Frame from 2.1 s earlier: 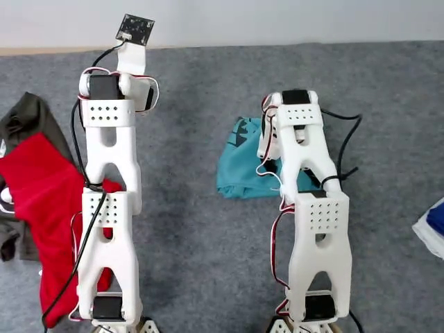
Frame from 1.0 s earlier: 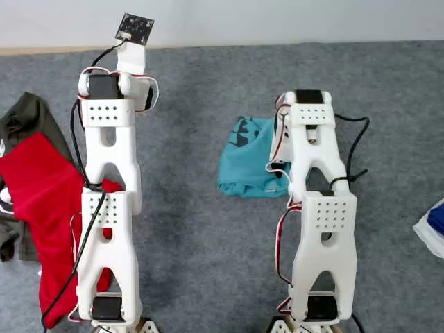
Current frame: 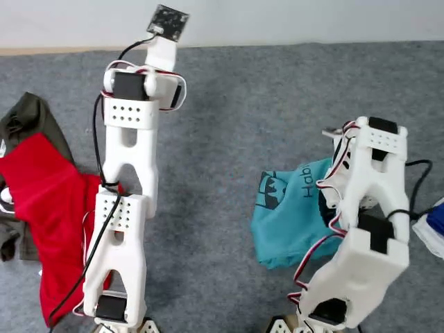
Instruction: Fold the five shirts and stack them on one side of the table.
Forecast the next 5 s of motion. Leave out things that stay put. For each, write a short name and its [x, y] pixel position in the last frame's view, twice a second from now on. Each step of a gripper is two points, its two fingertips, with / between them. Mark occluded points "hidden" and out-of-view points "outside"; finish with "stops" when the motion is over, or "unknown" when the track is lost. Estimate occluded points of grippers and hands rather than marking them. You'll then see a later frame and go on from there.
teal printed shirt: [304, 212] [304, 212] [304, 212] [304, 212] [304, 212] [304, 212] [304, 210] [298, 206] [296, 205] stops
left gripper: [147, 107]/[159, 110] [196, 126]/[208, 131] [236, 153]/[249, 161] [258, 174]/[271, 184] [262, 179]/[272, 187] [266, 185]/[272, 190] [260, 180]/[264, 184] [250, 173]/[255, 176] [247, 165]/[257, 171] [249, 158]/[260, 165] [234, 162]/[245, 168]
right gripper: [326, 222]/[349, 221] [340, 201]/[363, 200] [353, 210]/[376, 210] [360, 227]/[383, 229] [359, 228]/[382, 230] [359, 230]/[381, 232] [359, 230]/[381, 232] [359, 230]/[381, 232] [352, 227]/[374, 229] stops

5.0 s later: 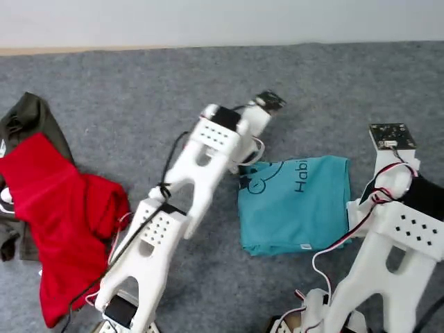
left gripper: [234, 162]/[245, 168] [239, 144]/[250, 151] [219, 137]/[230, 143] [198, 130]/[210, 135] [178, 122]/[190, 127] [96, 143]/[108, 145] [51, 155]/[65, 155] [37, 160]/[50, 158] stops
right gripper: [350, 225]/[373, 227] [350, 225]/[373, 227] [348, 224]/[370, 226] [345, 223]/[367, 225] [343, 223]/[365, 224] [309, 231]/[332, 228] [306, 230]/[329, 226] [321, 223]/[344, 220] [326, 210]/[348, 209] [320, 196]/[342, 203] [308, 204]/[328, 218]

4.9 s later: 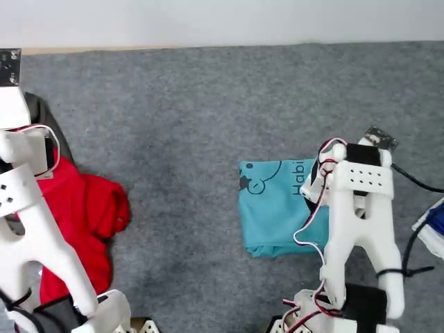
teal printed shirt: [294, 206] [294, 206] [295, 206] [306, 197] [321, 184] stops
right gripper: [309, 203]/[329, 216] [303, 209]/[325, 222] [310, 212]/[321, 219] [327, 201]/[333, 205] [346, 185]/[352, 187] [349, 182]/[360, 183] [346, 181]/[367, 181] [338, 203]/[360, 202] [336, 212]/[358, 212] [338, 204]/[358, 206] [335, 186]/[356, 192]

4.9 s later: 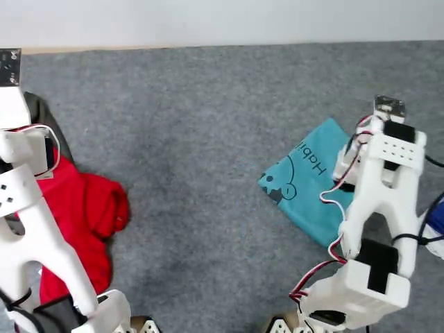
teal printed shirt: [323, 182] [323, 182] [323, 182] [325, 181] [329, 178] [336, 171] [390, 174] [428, 165] [439, 189] [441, 212] [442, 212]
left gripper: [37, 160]/[50, 158] [37, 160]/[50, 158] [37, 160]/[50, 158] [37, 160]/[50, 158] [37, 160]/[50, 158] [37, 160]/[50, 158] [38, 162]/[51, 161] [39, 165]/[52, 164] stops
right gripper: [340, 189]/[360, 194] [317, 173]/[338, 186] [316, 178]/[339, 192] [325, 180]/[332, 185] [332, 176]/[337, 180] [345, 166]/[350, 169] [403, 163]/[408, 166] [438, 153]/[443, 156] outside outside outside

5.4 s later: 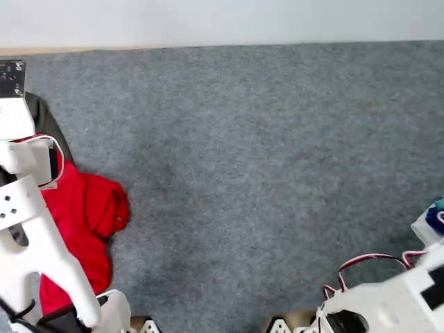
teal printed shirt: [443, 212] [441, 215] [440, 219] [441, 216] [442, 220] [442, 225] [443, 231] hidden hidden hidden hidden

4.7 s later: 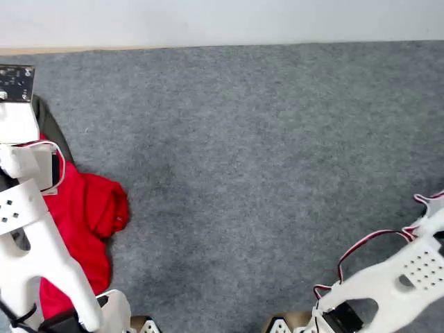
left gripper: [44, 175]/[57, 174] [44, 175]/[57, 174] [44, 175]/[57, 174] [44, 175]/[57, 174] [44, 175]/[57, 174] [44, 175]/[57, 174] [46, 178]/[58, 177] [49, 186]/[61, 186] [52, 194]/[64, 194] [56, 215]/[70, 217] [66, 248]/[86, 254]

